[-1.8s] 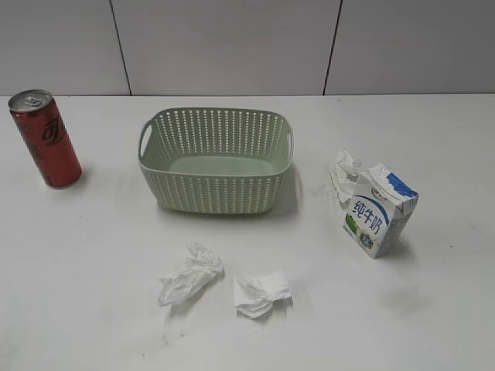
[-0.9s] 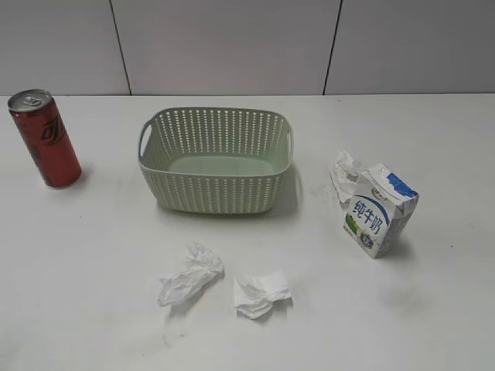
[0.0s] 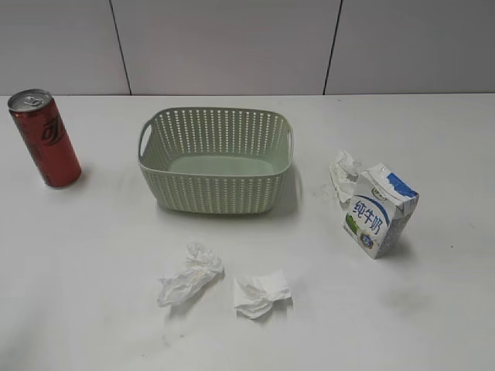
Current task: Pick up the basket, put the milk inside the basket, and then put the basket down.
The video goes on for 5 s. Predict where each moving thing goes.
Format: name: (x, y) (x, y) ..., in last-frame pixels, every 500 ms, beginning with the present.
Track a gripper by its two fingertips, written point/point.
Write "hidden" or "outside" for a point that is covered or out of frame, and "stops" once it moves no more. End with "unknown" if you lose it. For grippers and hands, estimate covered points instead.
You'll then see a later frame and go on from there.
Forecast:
green plastic basket: (216, 161) (216, 161) (216, 161) (216, 161) (214, 162) (210, 149) (207, 142) stops
robot's left gripper: outside outside (108, 95)/(141, 105) (136, 150)/(163, 157) (155, 153)/(155, 153) (146, 134)/(146, 134) (143, 134)/(143, 134) stops
robot's right gripper: outside outside outside outside outside outside outside (449, 163)/(493, 144) (375, 194)/(415, 179) (363, 235)/(399, 221) (368, 233)/(388, 226)

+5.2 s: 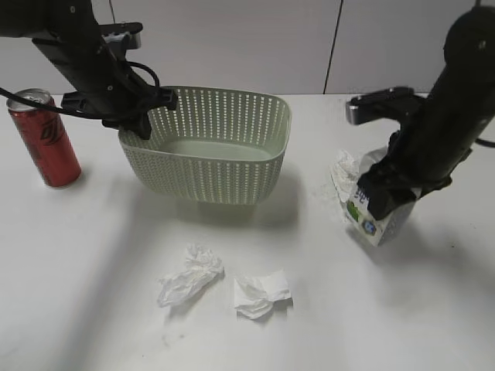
green plastic basket: (206, 145) (206, 145) (206, 145) (205, 151) (208, 150) (214, 141) (214, 161) stops
white and blue milk carton: (383, 197) (344, 58) (256, 124) (241, 145) (244, 144) (248, 135) (247, 156) stops
robot's left gripper: (142, 136)/(142, 136) (142, 136)/(142, 136) (143, 136)/(143, 136) (141, 137)/(141, 137) (143, 137)/(143, 137) (151, 132)/(151, 132) (149, 152)/(163, 152) (106, 113)/(148, 114) outside outside outside
robot's right gripper: (371, 213)/(392, 207) (327, 72)/(350, 65) (229, 135)/(248, 125) (217, 140)/(252, 121) (391, 26)/(441, 17) outside outside outside outside outside outside

